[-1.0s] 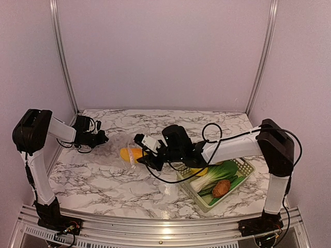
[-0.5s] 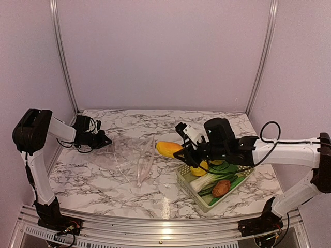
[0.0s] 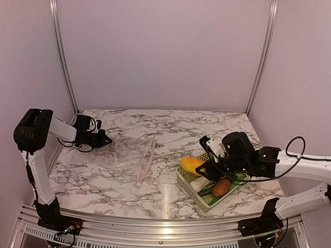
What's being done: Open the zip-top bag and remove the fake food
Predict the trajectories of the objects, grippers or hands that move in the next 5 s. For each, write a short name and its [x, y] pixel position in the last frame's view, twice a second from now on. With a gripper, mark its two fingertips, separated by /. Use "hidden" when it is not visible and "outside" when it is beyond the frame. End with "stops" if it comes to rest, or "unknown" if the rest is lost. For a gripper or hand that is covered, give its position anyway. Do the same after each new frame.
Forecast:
orange-yellow fake mango: [193, 166] [194, 174] stops
robot's left gripper: [111, 141]/[111, 141] [111, 141]/[111, 141] [111, 140]/[111, 140] [110, 143]/[110, 143] [109, 144]/[109, 144] [109, 145]/[109, 145] [109, 144]/[109, 144] [100, 141]/[101, 141] [89, 134]/[101, 125] [92, 116]/[108, 111] [103, 131]/[121, 131]
robot's right gripper: [197, 170]/[203, 166] [196, 181]/[209, 173] [188, 172]/[202, 162] [170, 155]/[183, 146] [152, 154]/[164, 145] [153, 134]/[165, 129] [150, 141]/[153, 141] [158, 138]/[158, 138] [156, 129]/[167, 124] [174, 113]/[188, 108] [195, 130]/[210, 125]

